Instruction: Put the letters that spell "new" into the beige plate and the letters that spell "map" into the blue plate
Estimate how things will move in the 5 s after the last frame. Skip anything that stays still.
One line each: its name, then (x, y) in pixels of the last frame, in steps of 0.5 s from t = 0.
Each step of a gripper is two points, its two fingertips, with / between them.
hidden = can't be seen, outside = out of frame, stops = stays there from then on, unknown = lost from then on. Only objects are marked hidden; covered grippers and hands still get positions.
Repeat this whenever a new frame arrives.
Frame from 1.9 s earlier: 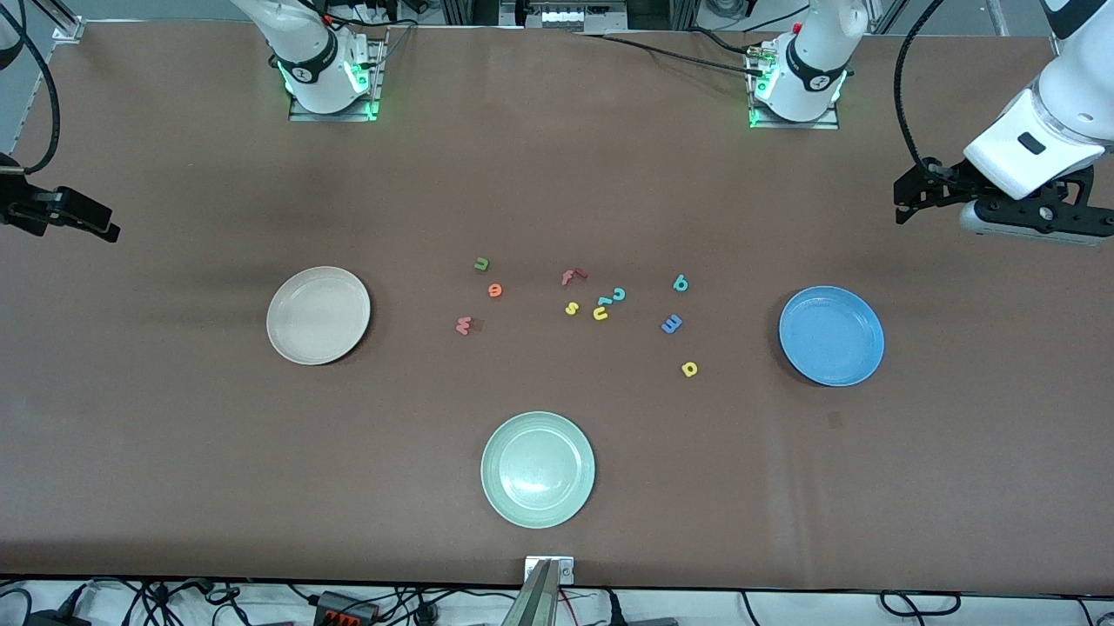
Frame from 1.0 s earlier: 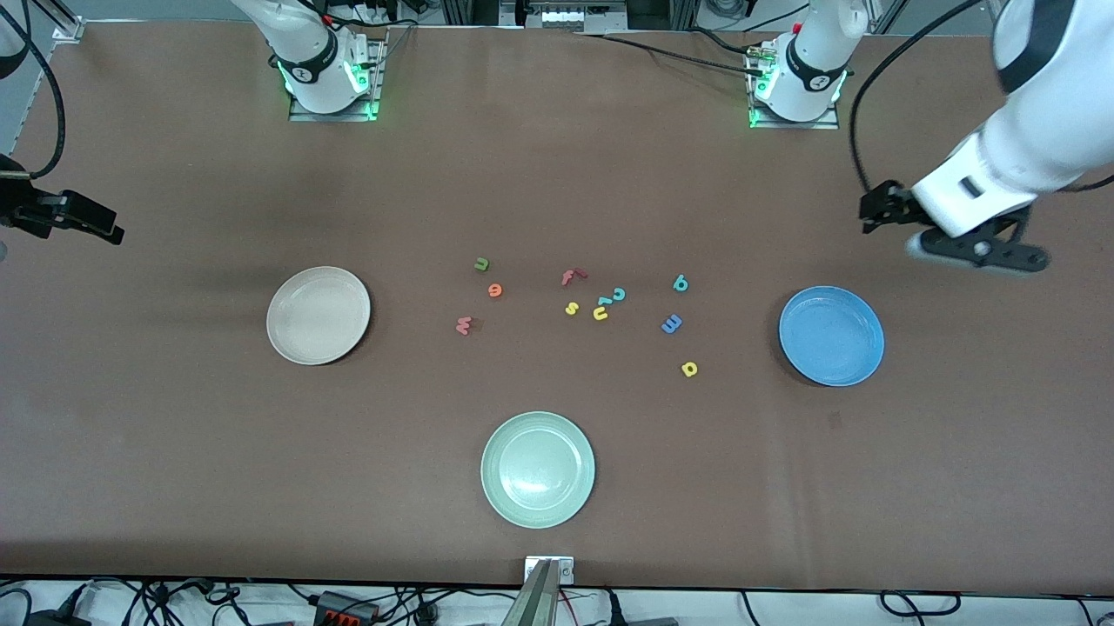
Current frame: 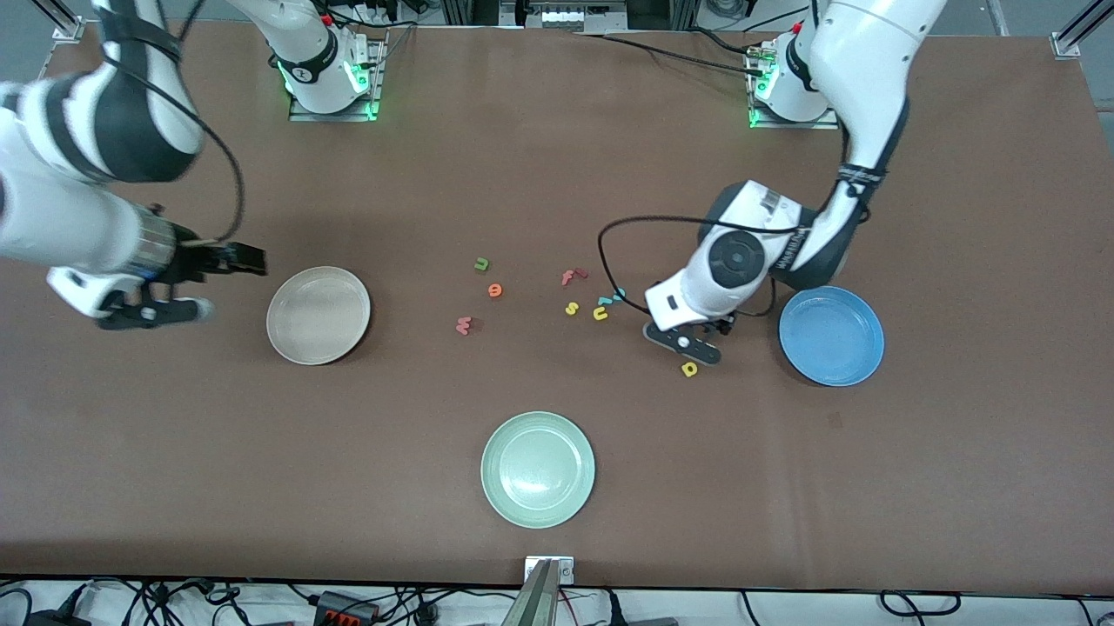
robot's left gripper: (660, 308)/(703, 326) (653, 307)/(685, 327) (665, 320)/(676, 327) (731, 327)/(744, 333) (807, 336)/(821, 342) (778, 334)/(812, 349) (709, 350)/(756, 368) (679, 371)/(724, 360) (680, 367)/(705, 360) (686, 370)/(698, 366) (750, 344)/(765, 343)
robot's right gripper: (211, 278)/(267, 272) (329, 301)/(381, 289) (423, 289)/(466, 270) (453, 270)/(491, 246) (455, 275)/(478, 247) (464, 283)/(480, 252) (470, 280)/(481, 256) (479, 274)/(486, 255) (478, 272)/(482, 262) (423, 302)/(430, 292) (324, 310)/(335, 302)

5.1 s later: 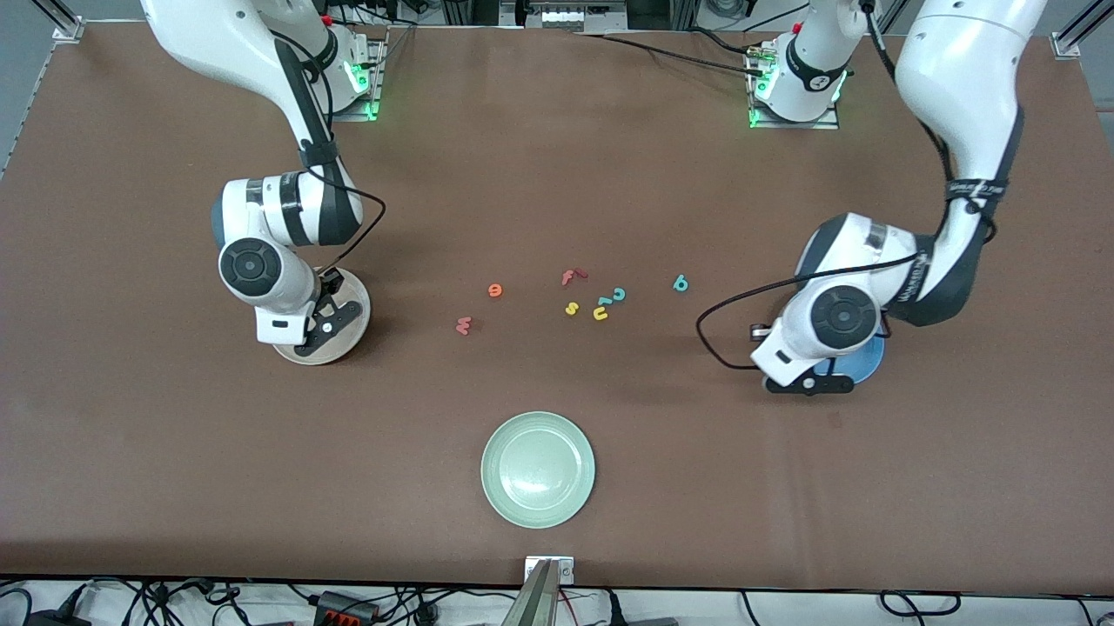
robot's left gripper: (777, 334)/(792, 334) (829, 306)/(843, 308) (808, 301)/(836, 305) (731, 276)/(778, 293) (667, 263)/(705, 287) (665, 272)/(699, 295) (675, 281)/(686, 288) (699, 294)/(710, 301) (810, 337)/(824, 344) (823, 337)/(838, 345) (814, 333)/(857, 355)
robot's right gripper: (314, 310)/(324, 302) (319, 318)/(334, 307) (330, 324)/(376, 308) (382, 321)/(430, 320) (434, 326)/(471, 333) (449, 322)/(479, 331) (457, 325)/(479, 331) (460, 329)/(472, 332) (395, 324)/(408, 326) (337, 302)/(350, 302) (330, 300)/(354, 301)

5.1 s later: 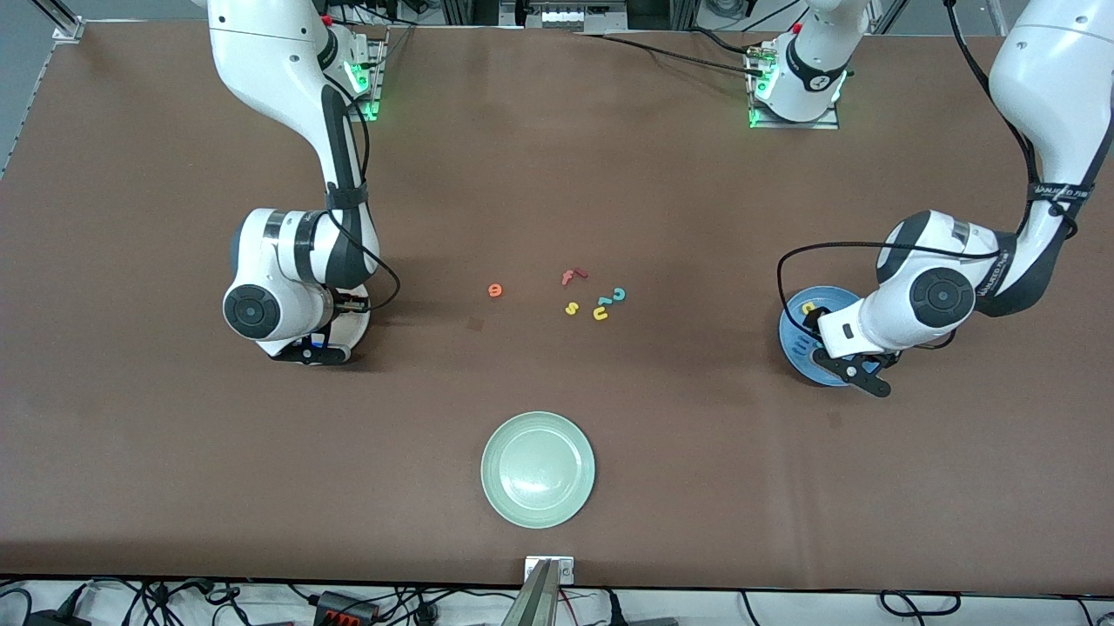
robot's left gripper: (814, 332)/(859, 356) (825, 313)/(879, 336) (845, 292)/(905, 307) (896, 269)/(965, 276) (897, 253)/(964, 258) (896, 251)/(962, 256) stops
robot's right gripper: (328, 300)/(357, 302) (381, 304)/(426, 302) (433, 297)/(473, 292) (460, 297)/(498, 294) (477, 295)/(512, 293) (493, 295)/(506, 294) (459, 316)/(473, 316) (338, 333)/(352, 333) (312, 321)/(326, 320) (296, 319)/(318, 317) (279, 330)/(326, 326)

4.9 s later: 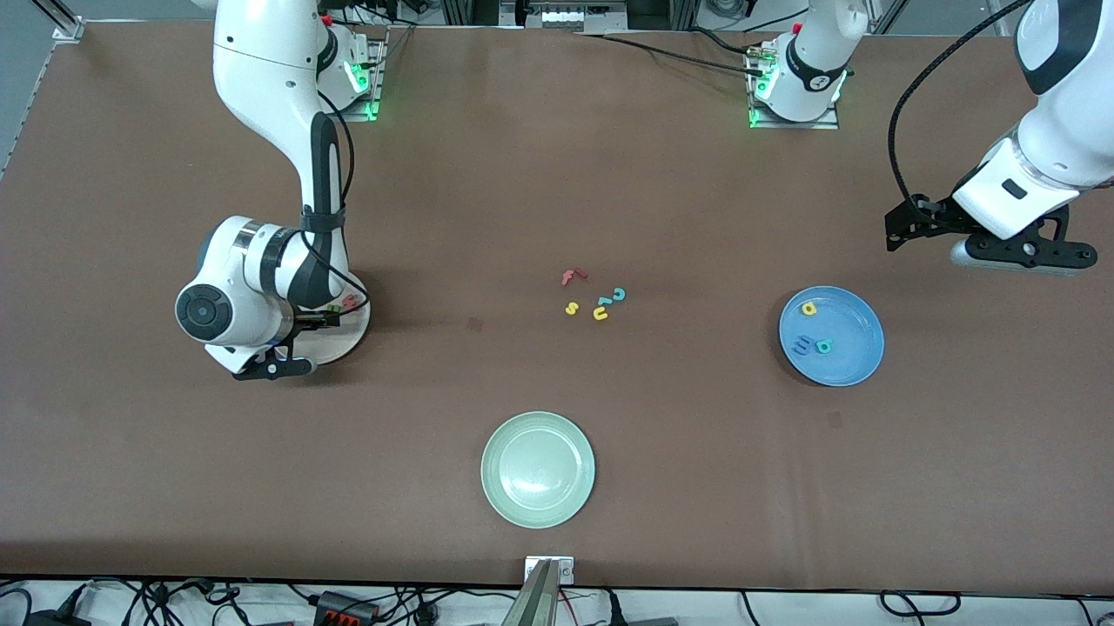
robot's right gripper: (283, 327)/(328, 323) (285, 341)/(332, 337) (324, 331)/(373, 332) (275, 331)/(330, 334) (141, 308)/(200, 320) (45, 279)/(114, 288) (15, 239)/(87, 246) (47, 217)/(115, 223) (54, 204)/(120, 211) stops

